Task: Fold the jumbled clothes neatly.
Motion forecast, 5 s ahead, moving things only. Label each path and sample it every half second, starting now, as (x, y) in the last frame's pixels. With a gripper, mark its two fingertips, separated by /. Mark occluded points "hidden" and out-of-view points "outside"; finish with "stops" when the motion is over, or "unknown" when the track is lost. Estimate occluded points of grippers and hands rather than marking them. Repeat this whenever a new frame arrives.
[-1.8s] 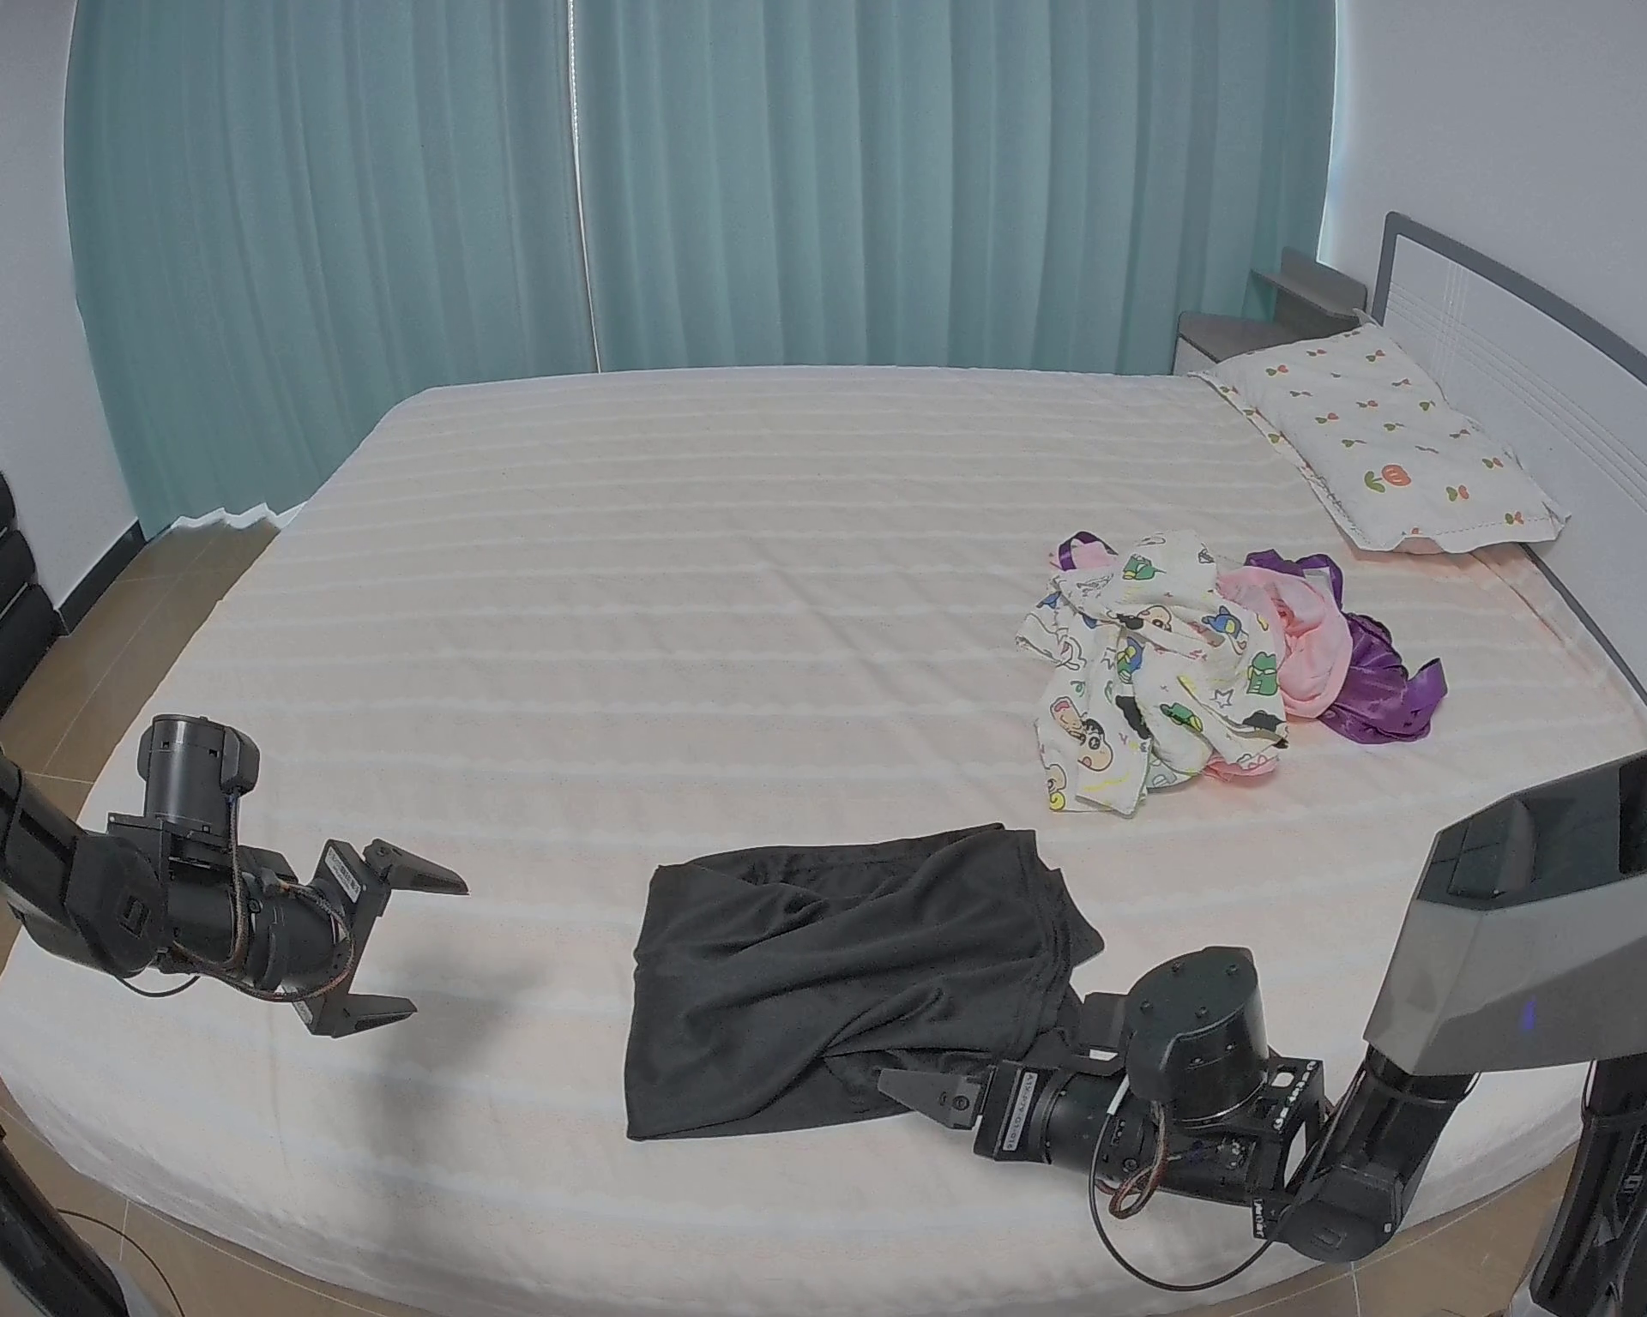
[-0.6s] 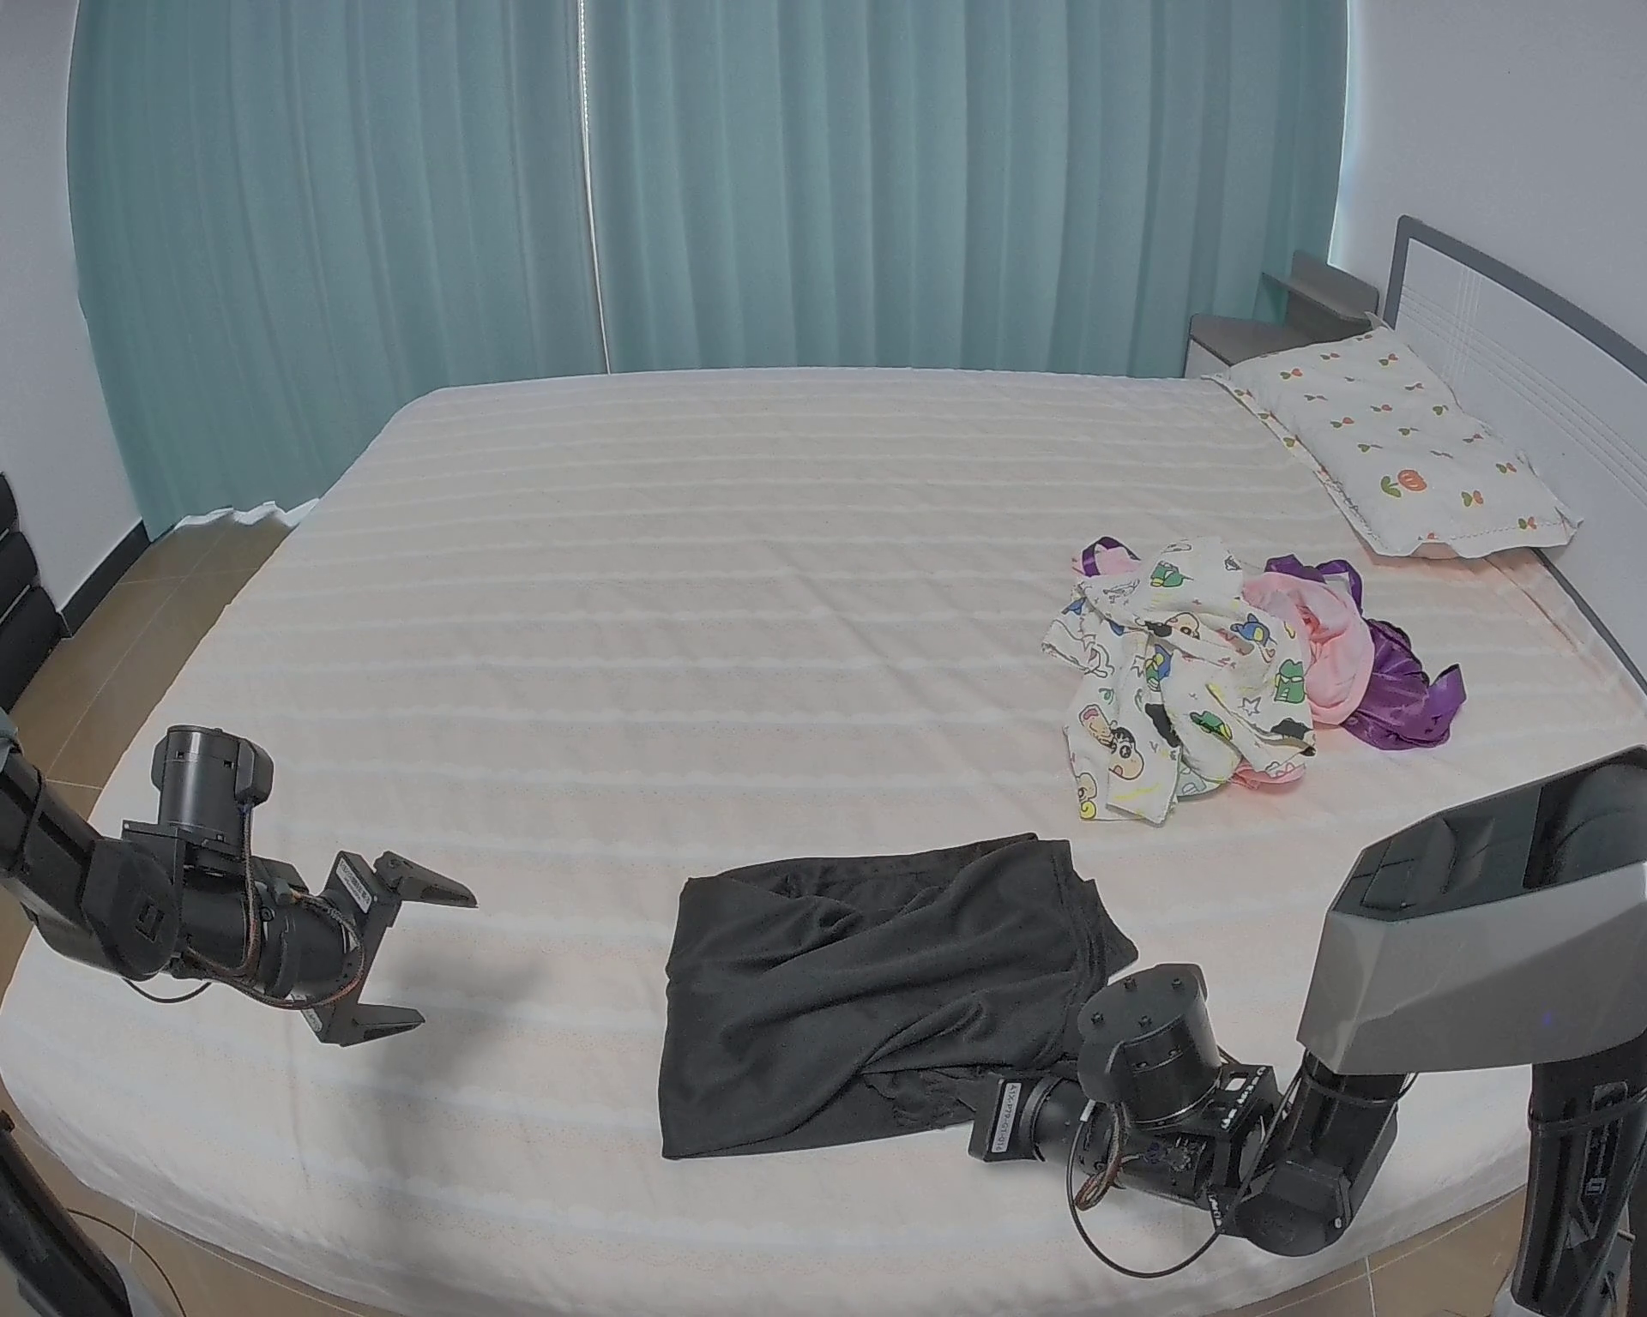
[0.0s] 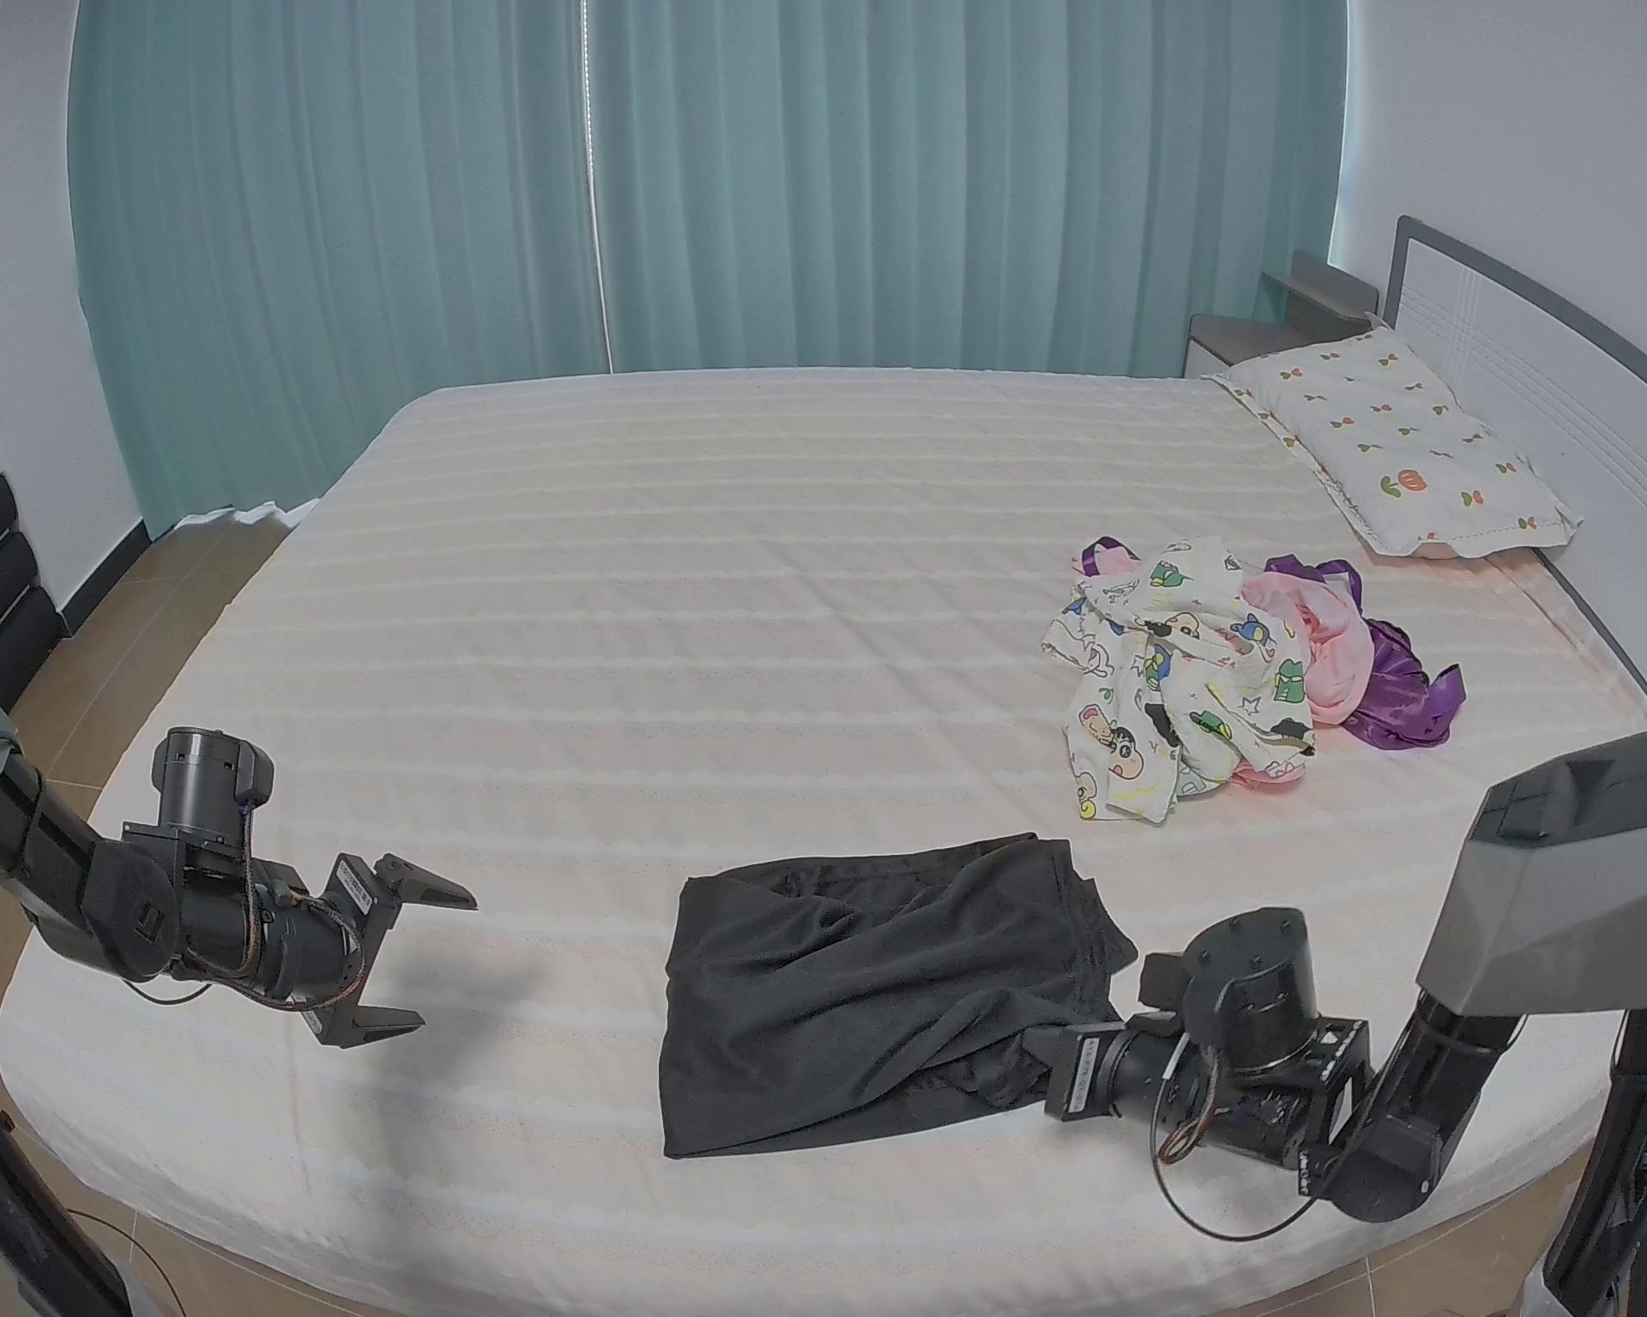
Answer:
black garment: (885, 996) (891, 996) (897, 996) (902, 996) (903, 996) (907, 1026) (919, 1025) stops
robot's left gripper: (421, 1016)/(473, 903) (422, 1018)/(474, 904) (422, 1020)/(475, 909) (424, 1025)/(478, 915) (427, 1028)/(480, 917) (437, 1044)/(490, 933) (442, 1053)/(496, 943) (443, 1056)/(498, 947) (445, 1060)/(499, 951) (447, 1063)/(502, 955) (451, 1069)/(509, 962)
robot's right gripper: (1032, 1030)/(1038, 1029) (1078, 935)/(1084, 933) (1130, 983)/(1136, 979) (1123, 1077)/(1207, 1014) (1104, 887)/(1185, 895) (1017, 834)/(1099, 867) (1034, 864)/(1042, 867) (1059, 820)/(1064, 823) (1047, 795)/(1119, 850) (1031, 786)/(1109, 826) (1005, 803)/(1085, 832)

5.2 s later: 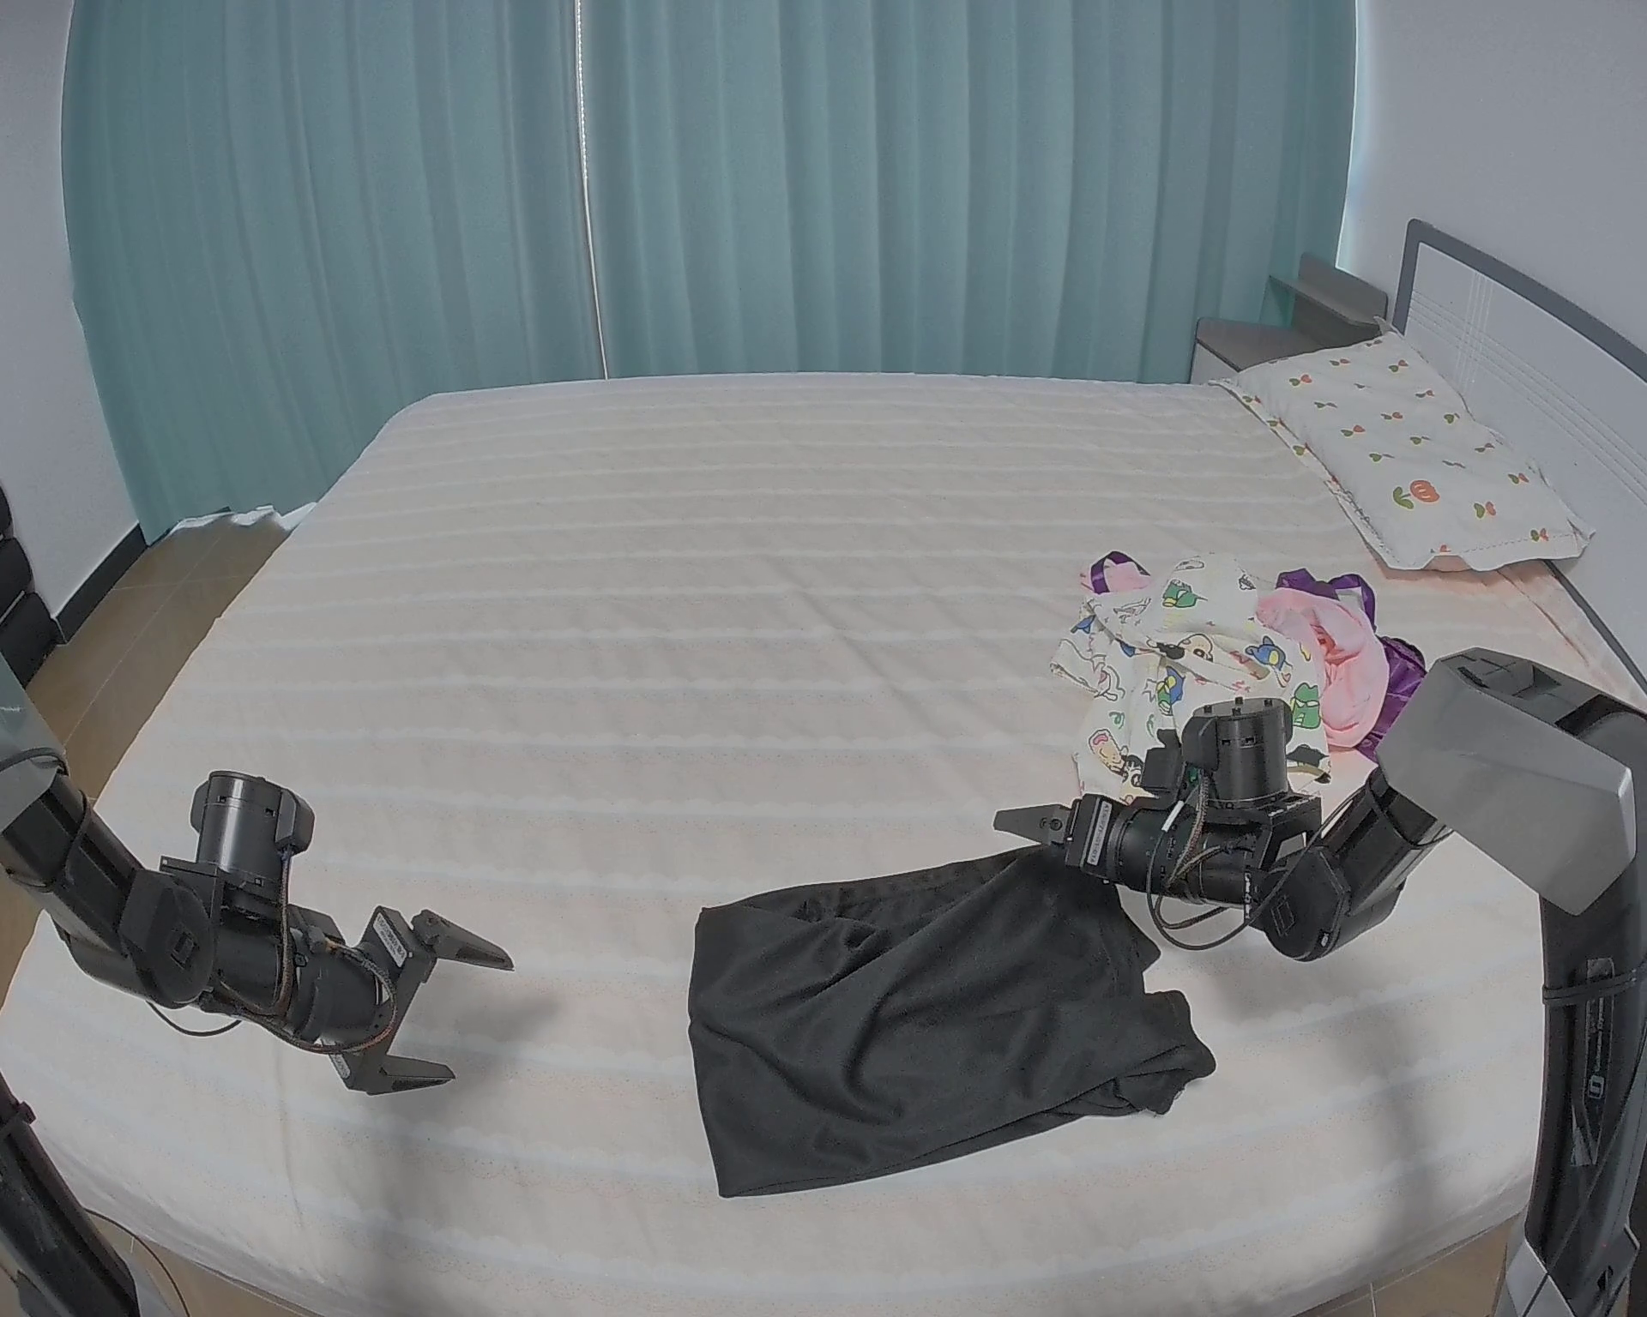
black garment: (929, 1019) (929, 1019) (931, 1018) (940, 1014) (942, 1016) (942, 1016) (943, 1016) (949, 1018) (957, 1022) stops
robot's right gripper: (1003, 812)/(1082, 840) (991, 823)/(1072, 848) (1053, 820)/(1057, 822) (1105, 801)/(1110, 803) (1096, 806)/(1136, 825) (1120, 926)/(1200, 957) (1158, 1037)/(1185, 1043) (1200, 1093)/(1205, 1093) (1223, 1126)/(1232, 1125) (1182, 1047)/(1258, 1063) (1182, 1065)/(1189, 1067)

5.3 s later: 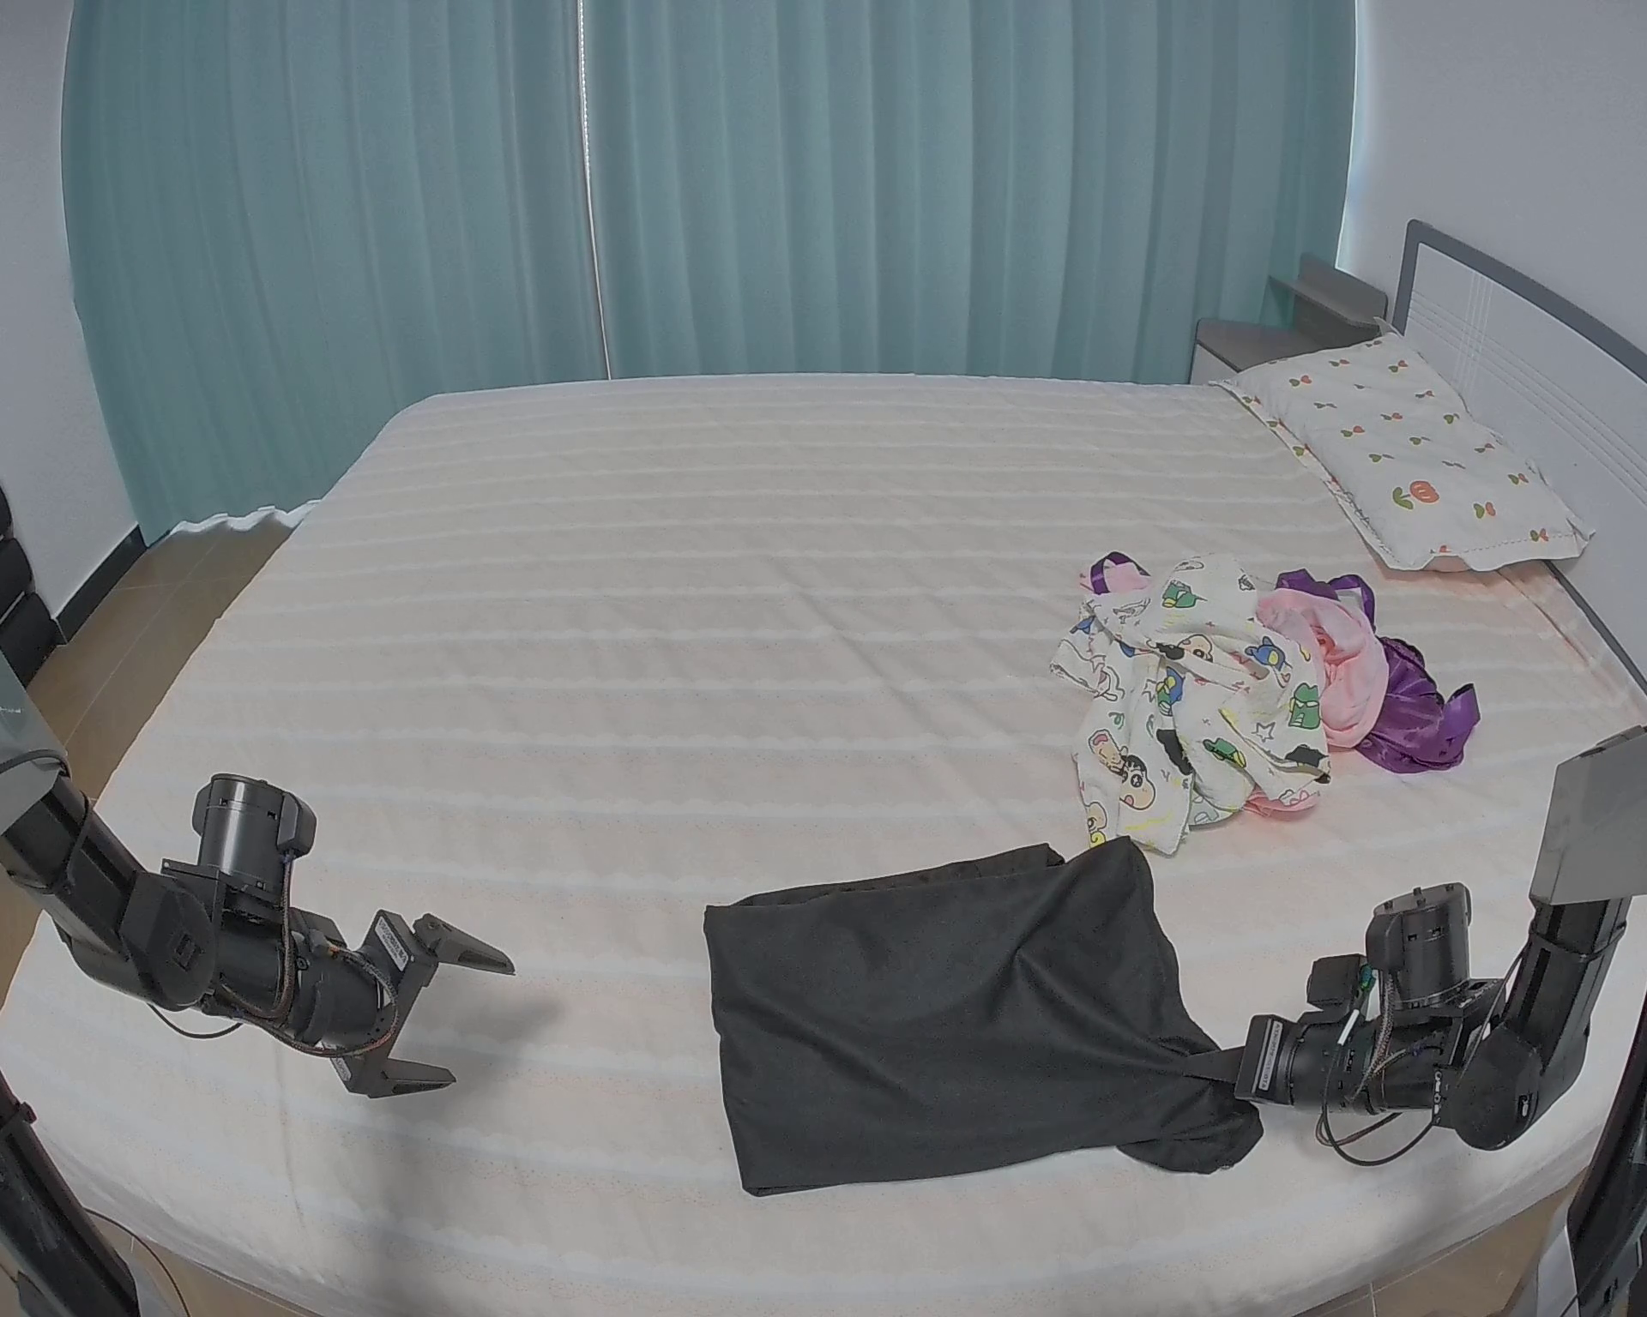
black garment: (963, 1024) (963, 1024) (963, 1024) (963, 1024) (973, 1021) (975, 1021) (955, 1019) (934, 1021) (912, 1024) (890, 1028) (898, 1032)
robot's left gripper: (453, 1074)/(511, 967) (453, 1074)/(511, 967) (454, 1077)/(513, 971) (455, 1078)/(513, 972) (455, 1077)/(514, 971) (455, 1078)/(514, 972) (475, 1085)/(535, 977) (518, 1090)/(581, 978) (501, 1078)/(559, 964) stops
robot's right gripper: (1191, 1058)/(1198, 1060) (1148, 943)/(1223, 972) (1082, 817)/(1161, 852) (1104, 833)/(1109, 835) (1121, 817)/(1125, 821) (1099, 801)/(1164, 855) (1153, 864)/(1212, 933) (1131, 934)/(1197, 976) (1026, 962)/(1100, 981) (954, 996)/(1029, 998) (945, 1006)/(954, 1006)

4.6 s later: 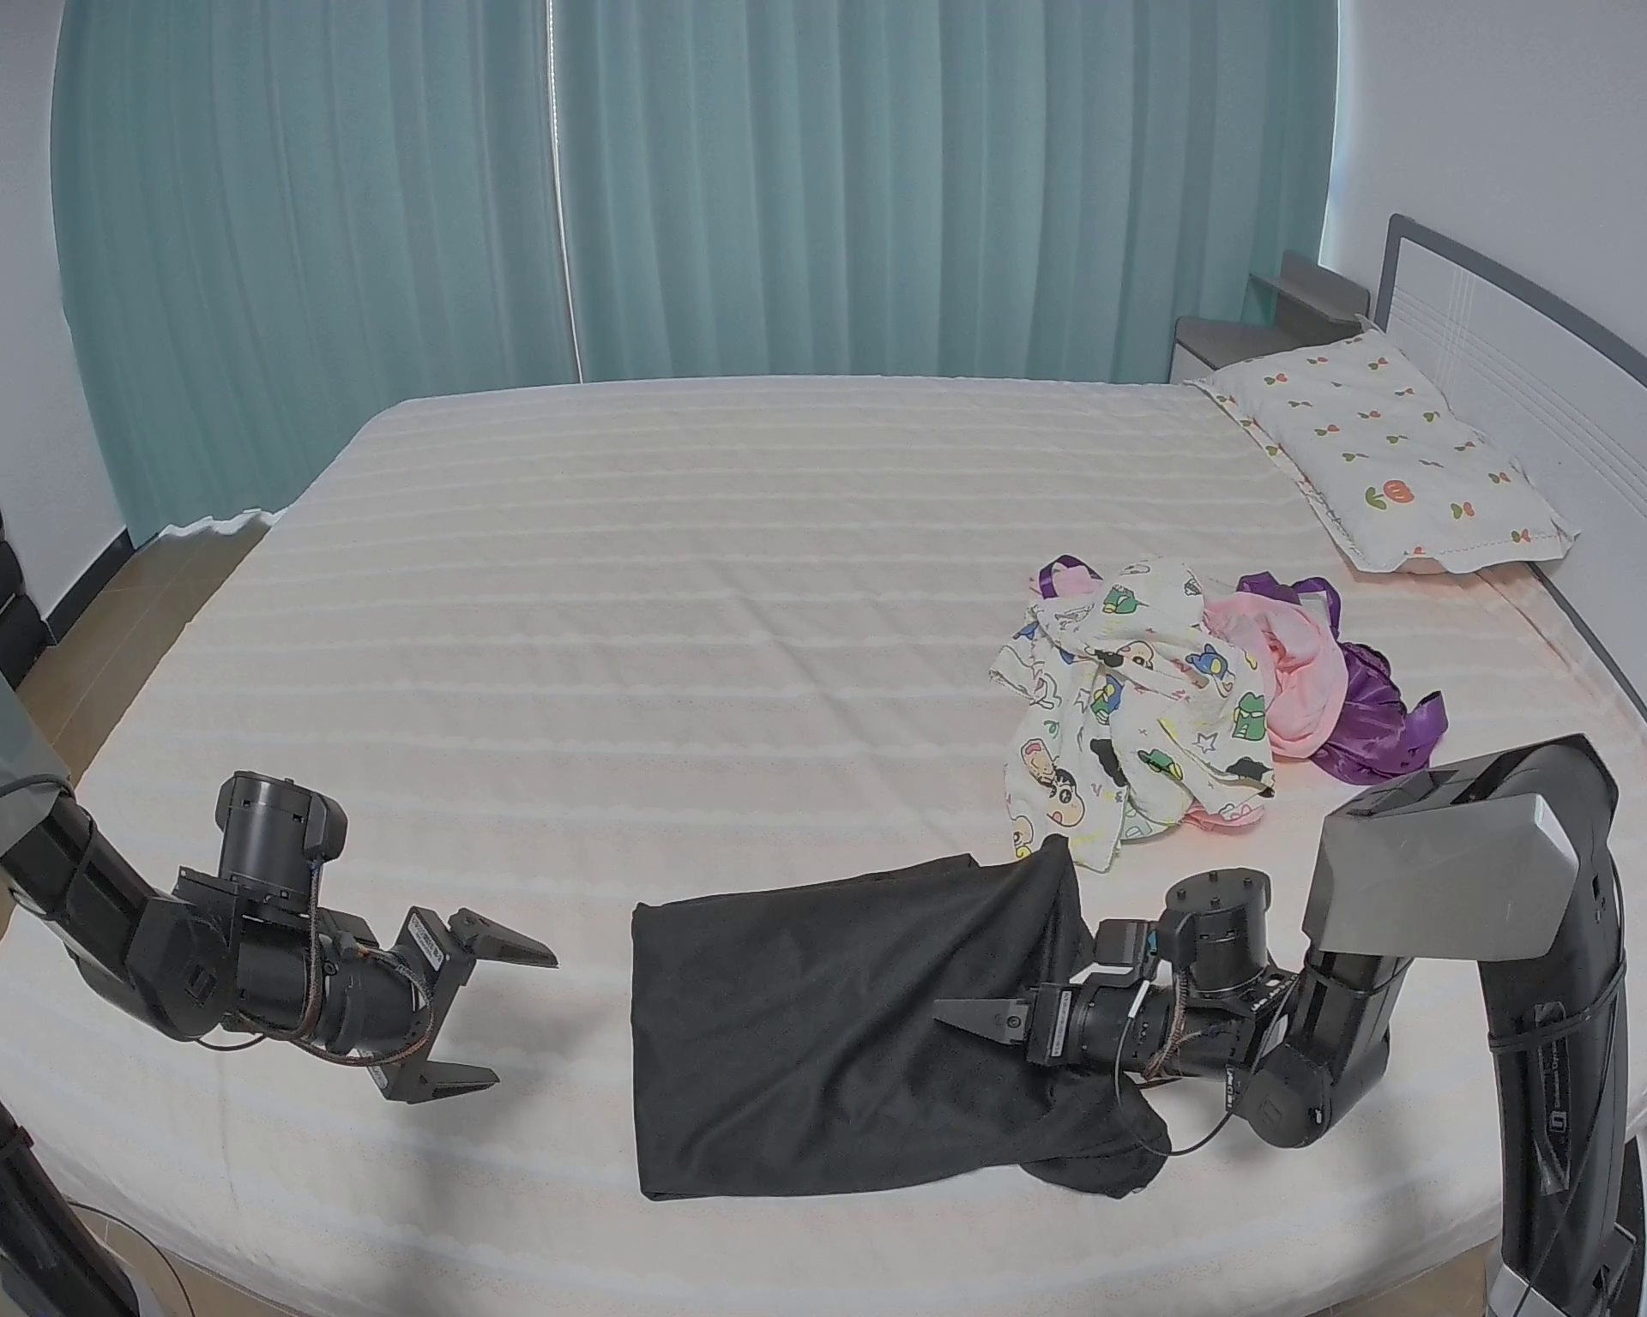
black garment: (885, 1029) (902, 1032) (918, 1036) (943, 1041) (970, 1047) (974, 1052) (975, 1058) (980, 1060) (984, 1059) stops
robot's right gripper: (939, 1002)/(1016, 1003) (948, 1001)/(955, 1001) (1011, 1001)/(1016, 1003) (1055, 1007)/(1060, 1009) (1092, 1014)/(1097, 1016) (1100, 1015)/(1105, 1017) (1099, 1021)/(1105, 1023) (1067, 1019)/(1127, 1038) (1136, 962)/(1196, 1000) (1122, 899)/(1172, 966) (1135, 912)/(1138, 915)

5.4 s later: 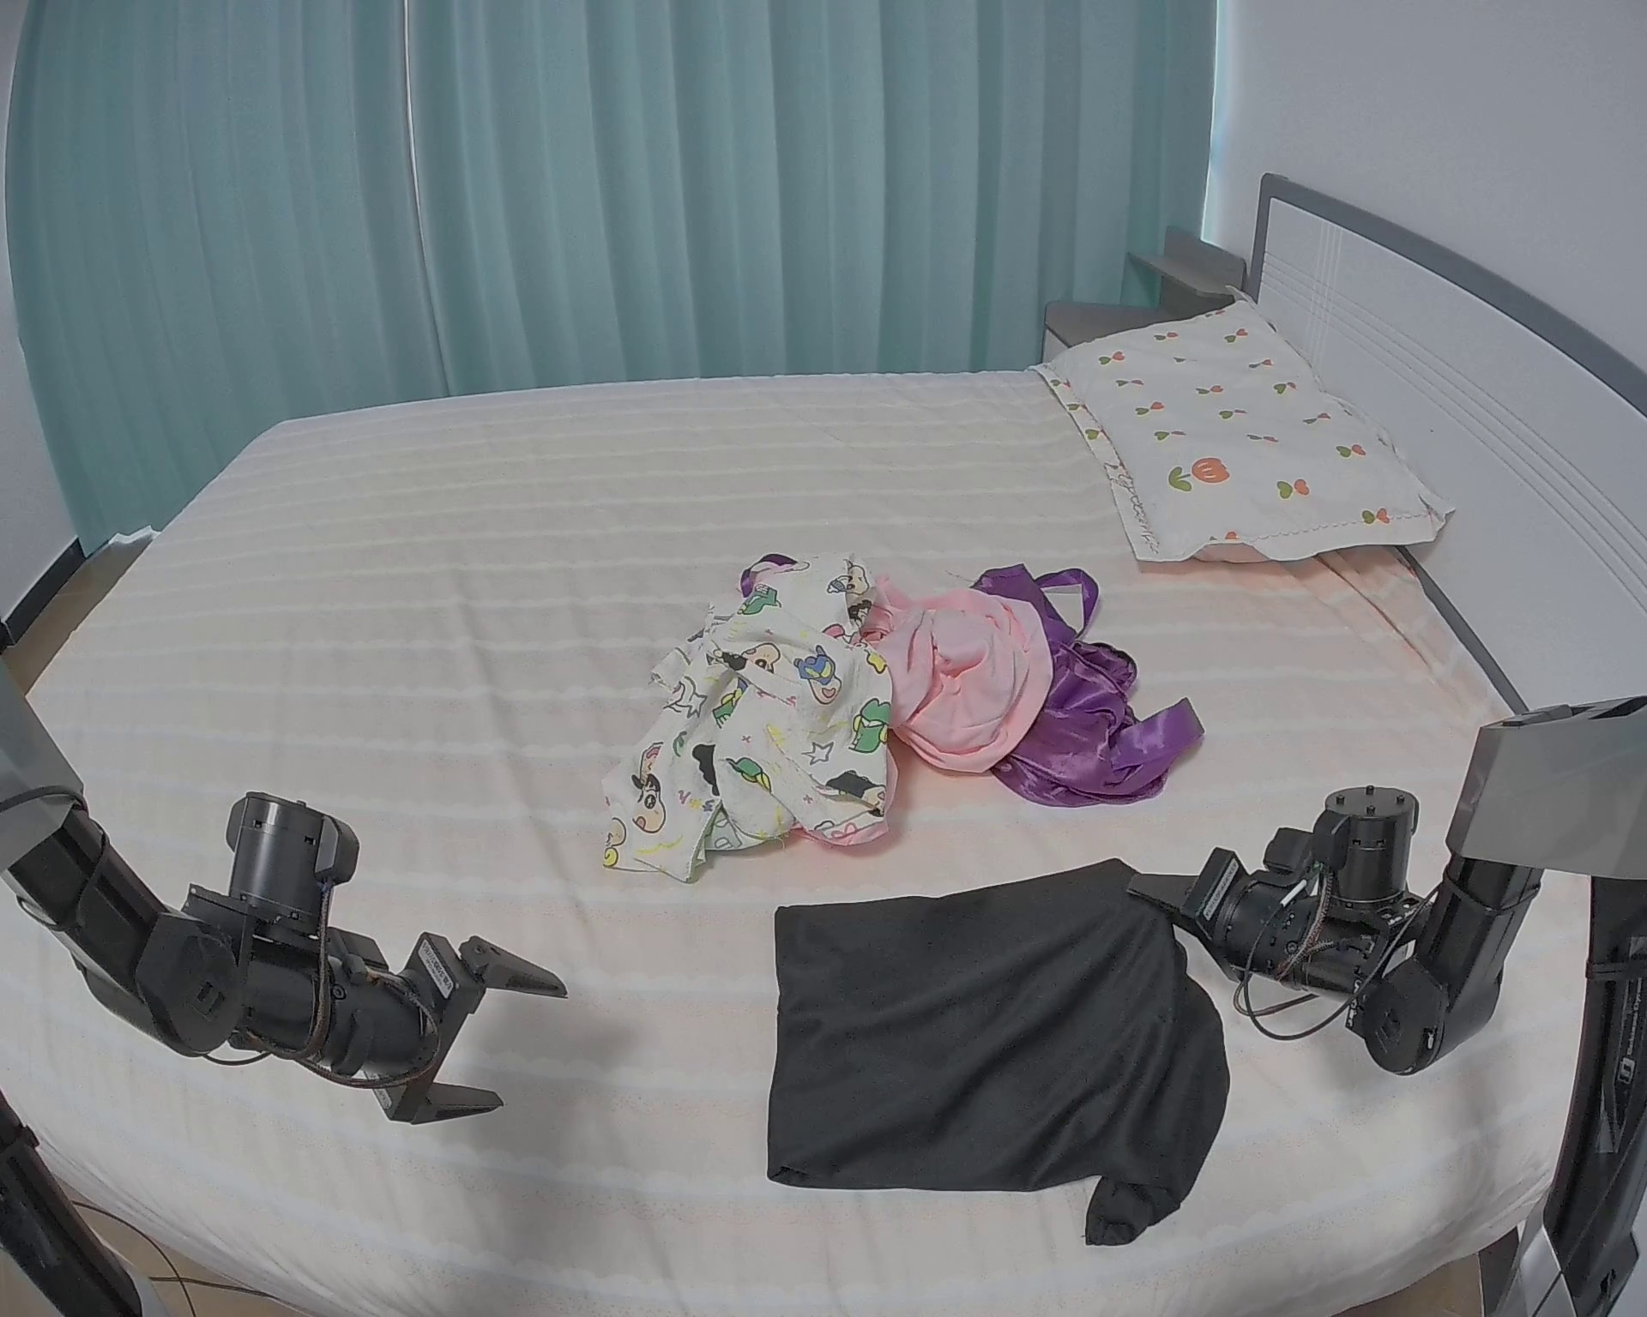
black garment: (996, 1042) (993, 1010) (983, 986) (942, 991) (902, 996) (885, 1001) (883, 1003) (880, 1003) (852, 1006) (831, 1011) (822, 1011)
robot's left gripper: (501, 1097)/(564, 990) (501, 1101)/(568, 997) (612, 1053)/(700, 953) (668, 1079)/(766, 986) (667, 1050)/(765, 961) (633, 1018)/(734, 949) (650, 1007)/(756, 949) (703, 1005)/(710, 1001) (642, 977)/(650, 972) (609, 988)/(616, 984) (585, 1005)/(599, 996)
robot's right gripper: (1138, 876)/(1150, 891) (1124, 854)/(1176, 918) (1125, 857)/(1176, 921) (1124, 859)/(1176, 923) (1127, 853)/(1178, 917) (1125, 856)/(1176, 920) (1122, 862)/(1174, 925) (1122, 863)/(1173, 926) (1105, 890)/(1156, 951) (1051, 978)/(1111, 1023) (1030, 988)/(1091, 1027)

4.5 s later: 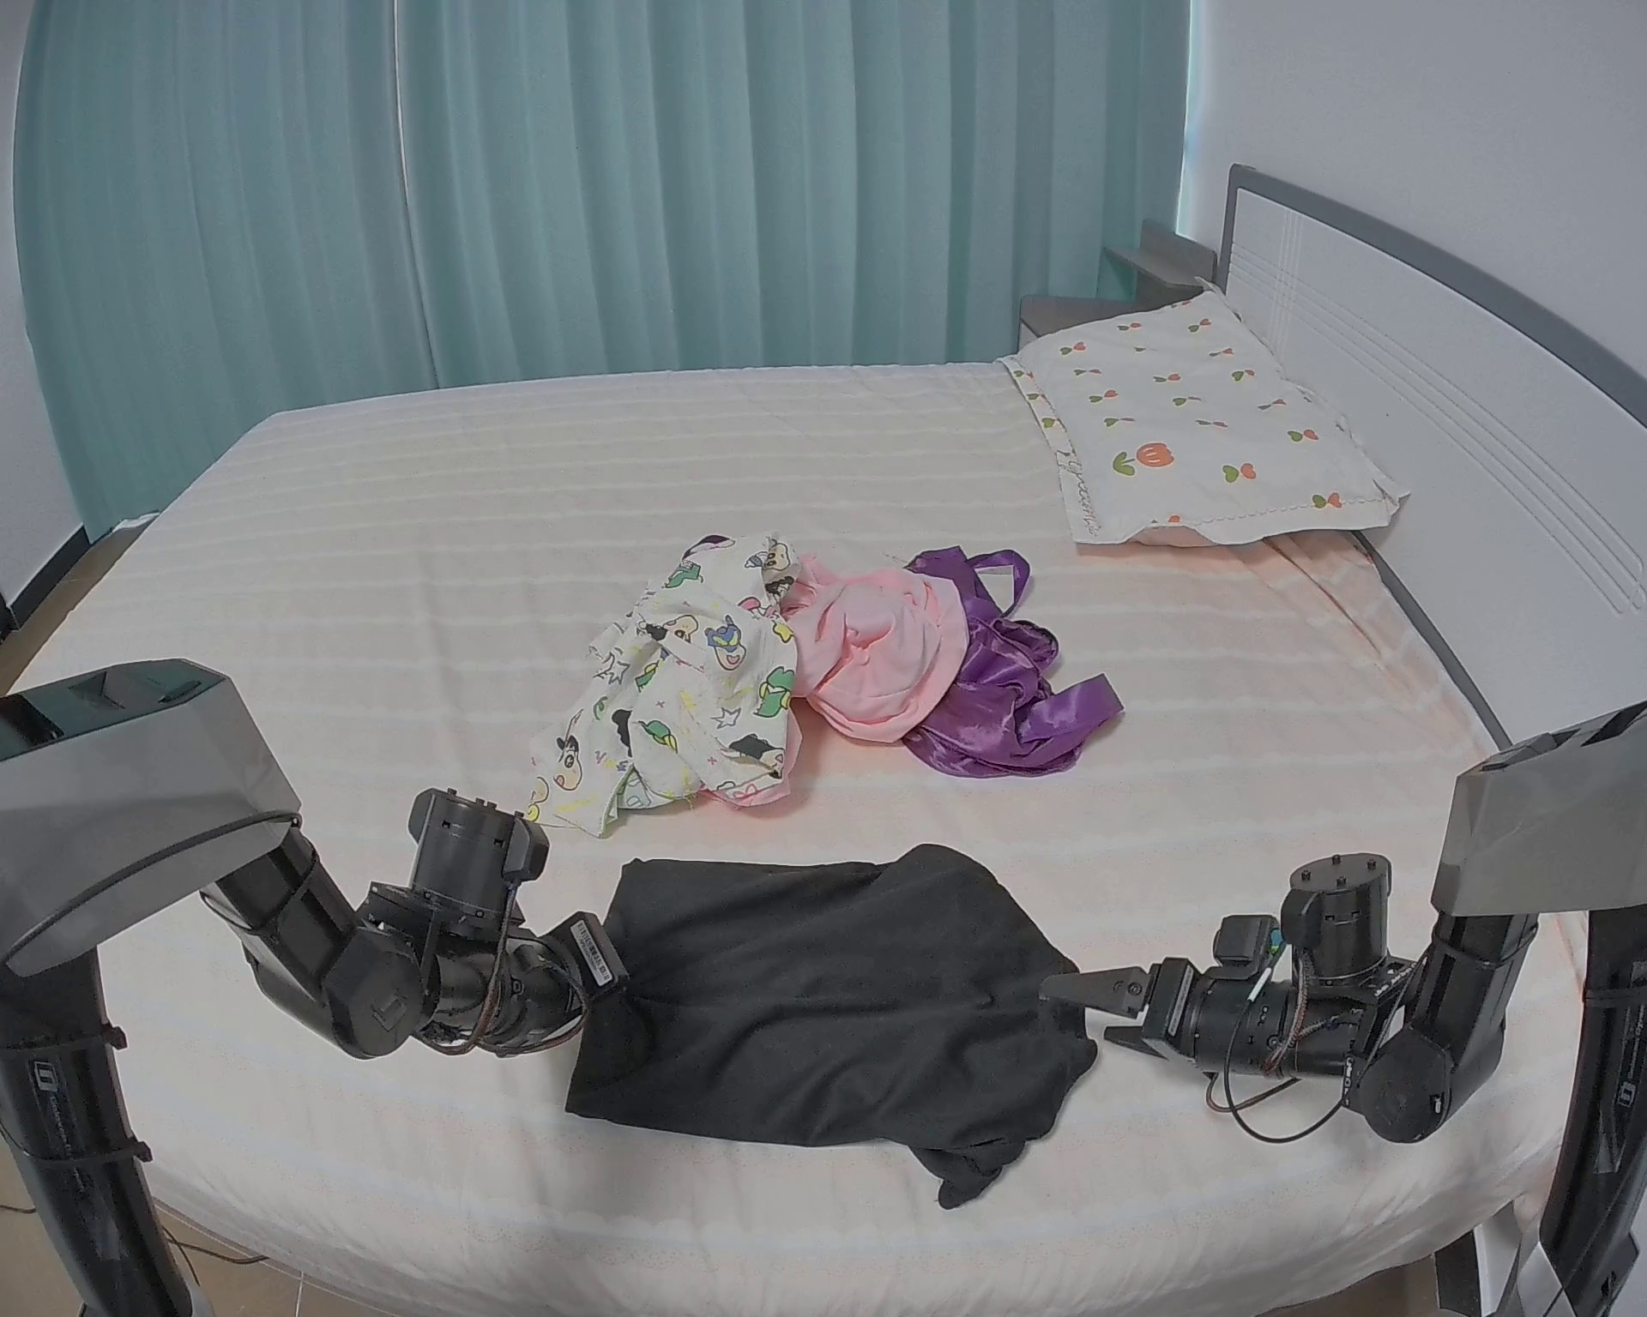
robot's left gripper: (609, 988)/(616, 984) (585, 1005)/(599, 996) (557, 955)/(646, 883) (602, 891)/(658, 844) (599, 843)/(603, 838) (591, 849)/(594, 844) (617, 857)/(621, 852) (595, 885)/(621, 863) (564, 924)/(652, 866) (629, 881)/(635, 876) (599, 861)/(604, 856)
robot's right gripper: (1051, 978)/(1111, 1023) (1030, 988)/(1091, 1027) (1031, 967)/(1089, 1014) (1029, 980)/(1089, 1025) (973, 1071)/(1045, 1086) (1000, 1106)/(1005, 1106) (974, 1121)/(1062, 1121) (971, 1119)/(1060, 1119) (969, 1122)/(1058, 1121) (943, 1120)/(1029, 1120) (1010, 1165)/(1016, 1164)

